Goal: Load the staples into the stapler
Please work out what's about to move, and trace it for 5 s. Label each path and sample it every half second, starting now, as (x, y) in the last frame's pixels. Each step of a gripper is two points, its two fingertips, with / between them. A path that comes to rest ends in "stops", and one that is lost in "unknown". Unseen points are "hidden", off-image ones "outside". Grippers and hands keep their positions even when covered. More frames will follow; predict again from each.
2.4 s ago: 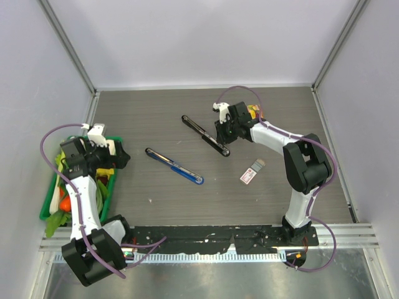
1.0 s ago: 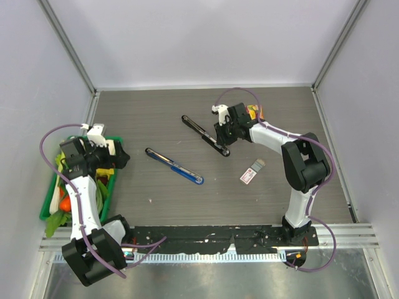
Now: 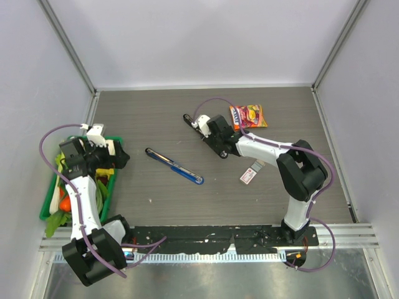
robot's right gripper: (216, 145)/(219, 141) (214, 147)/(218, 143) (216, 149)/(219, 145) (216, 148)/(218, 146) (217, 148)/(219, 145) (221, 143)/(224, 141) (225, 151)/(228, 149) stops

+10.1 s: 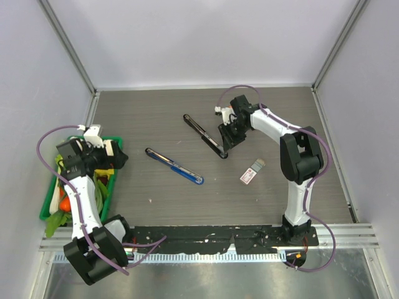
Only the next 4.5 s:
black stapler: (205, 136) (205, 137) (205, 138) (205, 138) (204, 138) (201, 140) (199, 142) (198, 142) (199, 140) (199, 137)
silver staple strip: (220, 149) (217, 150) (216, 151) (216, 151) hidden hidden (215, 148) (214, 145) stops
robot's left gripper: (107, 155)/(127, 156) (108, 155)/(127, 156) (107, 156)/(127, 156) (107, 156)/(127, 156) (107, 156)/(127, 156) (139, 146)/(152, 159) (163, 128)/(169, 145) (175, 130)/(176, 140) (173, 135)/(173, 139) (178, 125)/(179, 129)
robot's right gripper: (225, 151)/(230, 148) (221, 152)/(226, 149) (218, 146)/(223, 142) (215, 152)/(220, 149) (217, 156)/(221, 153) (221, 153)/(223, 150) (222, 152)/(223, 149) (221, 150)/(222, 147) (222, 147)/(223, 144) (223, 147)/(224, 144)

